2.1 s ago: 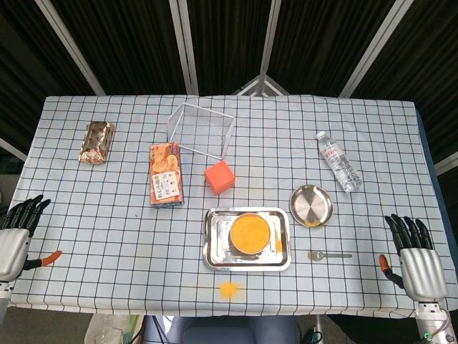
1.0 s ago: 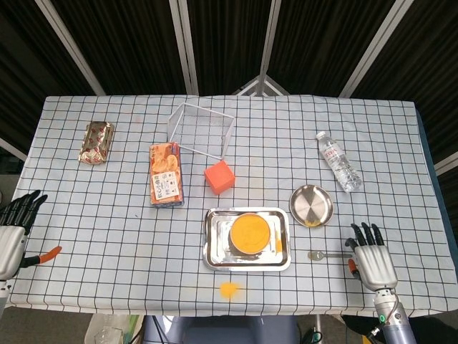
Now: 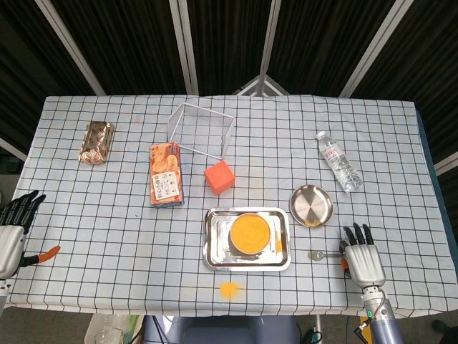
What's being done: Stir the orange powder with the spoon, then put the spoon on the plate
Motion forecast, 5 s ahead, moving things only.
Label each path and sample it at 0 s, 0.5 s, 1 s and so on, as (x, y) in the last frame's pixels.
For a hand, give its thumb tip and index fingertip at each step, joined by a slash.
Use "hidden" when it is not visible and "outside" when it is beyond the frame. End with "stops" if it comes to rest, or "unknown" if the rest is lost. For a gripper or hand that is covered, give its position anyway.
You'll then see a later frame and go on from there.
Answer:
clear plastic spoon: (328, 255) (328, 255) (328, 255) (328, 255) (328, 256) (328, 251) (318, 241) (291, 238) (276, 234) (269, 232) (266, 234)
right robot hand: (343, 259)/(342, 250) (343, 259)/(341, 251) (342, 259)/(340, 251) (341, 259)/(339, 251) (341, 259)/(340, 253) (340, 254)/(341, 248) (330, 245)/(330, 238) (305, 241)/(304, 233) (291, 236)/(289, 228) (284, 235)/(282, 225) (280, 236)/(277, 225)

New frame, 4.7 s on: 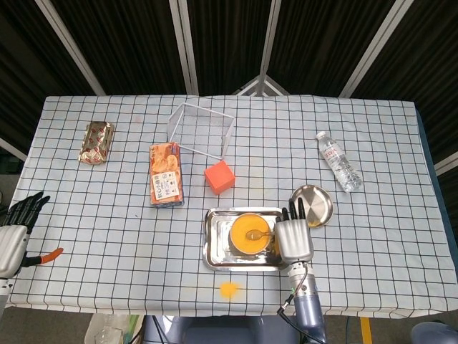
robot's right hand: (283, 221) (280, 226) (280, 226) (280, 227) (282, 228) stops

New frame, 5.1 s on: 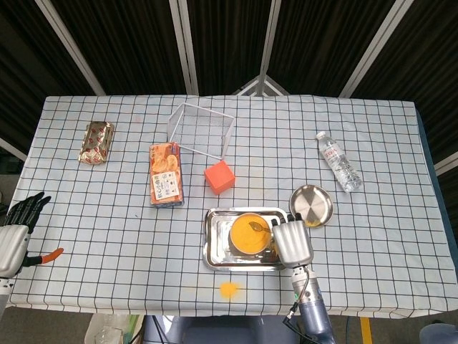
right robot hand: (277, 234)/(274, 224) (275, 236)/(272, 225) (273, 236)/(269, 225) (275, 232)/(271, 220) (273, 233)/(269, 223) (265, 240)/(261, 229) (269, 235)/(264, 225) (269, 232)/(264, 222) (270, 229)/(265, 219) (273, 231)/(268, 221) (268, 237)/(263, 228)

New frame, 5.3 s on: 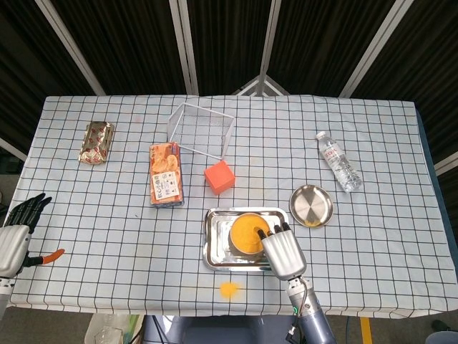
clear plastic spoon: (265, 234) (263, 236) (260, 239) (259, 240) (257, 241) (258, 241) (259, 235) (262, 229) (257, 238) (265, 233) (265, 232)
right robot hand: (266, 242)/(260, 232) (263, 244)/(258, 234) (260, 244)/(255, 235) (257, 245)/(252, 236) (255, 246)/(249, 237) (257, 245)/(252, 236) (259, 235)/(257, 225) (261, 230)/(259, 221) (257, 241)/(254, 232) (267, 234)/(266, 225) (267, 233)/(265, 224)

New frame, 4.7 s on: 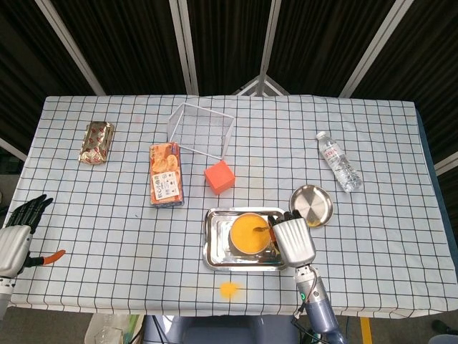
clear plastic spoon: (268, 229) (263, 234) (267, 227) (267, 229) (260, 240) (265, 233) (271, 228) (265, 236) stops
right robot hand: (271, 229)/(270, 220) (264, 236)/(262, 227) (268, 229)/(267, 221) (267, 233)/(266, 225) (258, 245)/(256, 238) (264, 235)/(263, 227) (272, 229)/(271, 221) (263, 240)/(262, 232) (258, 244)/(257, 237) (258, 240)/(258, 233) (257, 239)/(258, 232)

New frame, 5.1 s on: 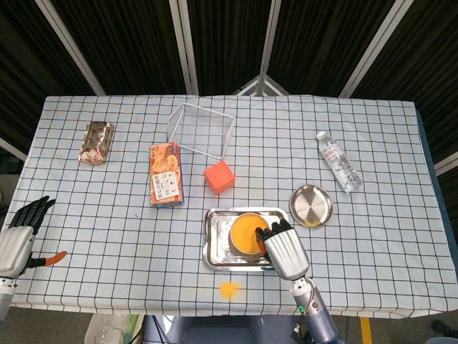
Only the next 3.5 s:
clear plastic spoon: (263, 236) (278, 222) (320, 204) (317, 210) (314, 209) (299, 207) stops
right robot hand: (258, 239)/(258, 232) (276, 224)/(276, 216) (322, 204)/(323, 199) (321, 211)/(323, 206) (324, 211)/(328, 201) (331, 210)/(338, 181) (348, 215)/(353, 183) (384, 253)/(386, 214)

